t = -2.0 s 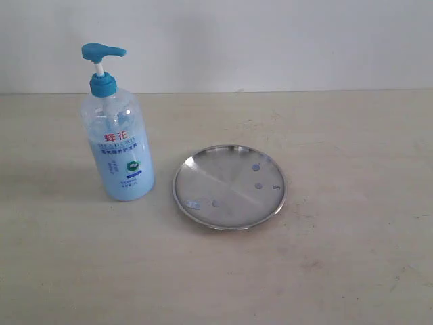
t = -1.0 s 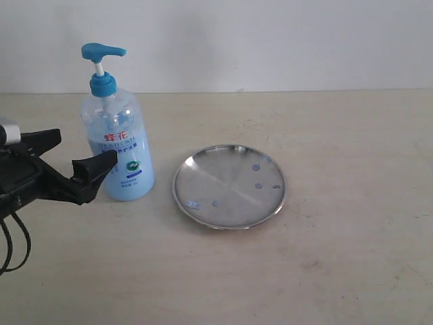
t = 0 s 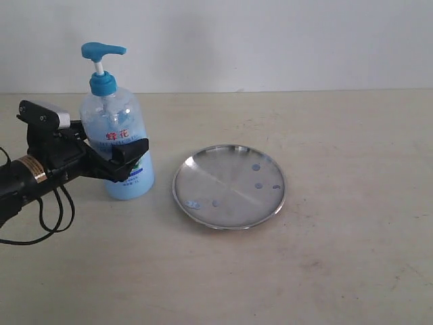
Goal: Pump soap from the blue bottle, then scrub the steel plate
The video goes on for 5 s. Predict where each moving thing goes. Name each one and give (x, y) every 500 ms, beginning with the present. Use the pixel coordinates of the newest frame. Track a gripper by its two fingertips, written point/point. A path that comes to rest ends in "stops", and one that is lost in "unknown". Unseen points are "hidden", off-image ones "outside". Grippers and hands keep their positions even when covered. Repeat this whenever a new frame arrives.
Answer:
blue soap pump bottle: (116, 132) (112, 129) (117, 129) (134, 131) (137, 131) (141, 131) stops
robot's left gripper: (104, 122)/(147, 142) (111, 117)/(145, 132) (118, 118)/(151, 137) (135, 117)/(162, 147) (143, 116)/(172, 144) stops
robot's right gripper: outside outside outside (415, 95)/(415, 95) outside (148, 33)/(149, 33) (136, 24)/(136, 24) (142, 39)/(142, 39) (141, 49)/(141, 49) (130, 53)/(130, 53) (134, 60)/(134, 60)

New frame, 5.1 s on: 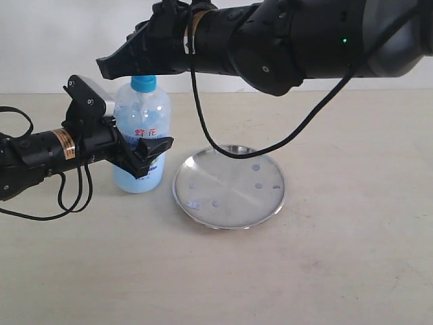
blue soap pump bottle: (141, 131) (134, 124) (124, 121) (128, 124) (132, 127) stops
robot's left gripper: (143, 117)/(171, 145) (131, 111)/(164, 132) (123, 115)/(158, 120) (132, 115)/(166, 135) (132, 115)/(166, 135) (126, 126)/(168, 151) (55, 76)/(114, 111) outside outside outside outside
robot's right gripper: (134, 60)/(134, 60) outside outside outside (424, 62)/(425, 61) (417, 140)/(418, 140) (426, 152)/(427, 151) (403, 161)/(404, 160) (298, 147)/(299, 147) (262, 108)/(263, 108) (246, 178)/(246, 178)

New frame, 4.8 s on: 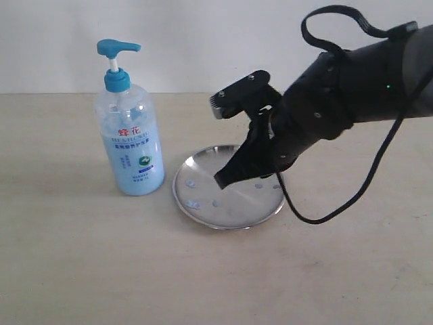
robot's right gripper: (251, 165)/(251, 164) (216, 150)/(216, 150) (208, 171)/(208, 170) (256, 163)/(256, 163) (255, 139)/(255, 139) (244, 154)/(244, 154) (253, 170)/(254, 169) (230, 157)/(231, 157) (234, 131)/(235, 131) (328, 92)/(329, 92) outside

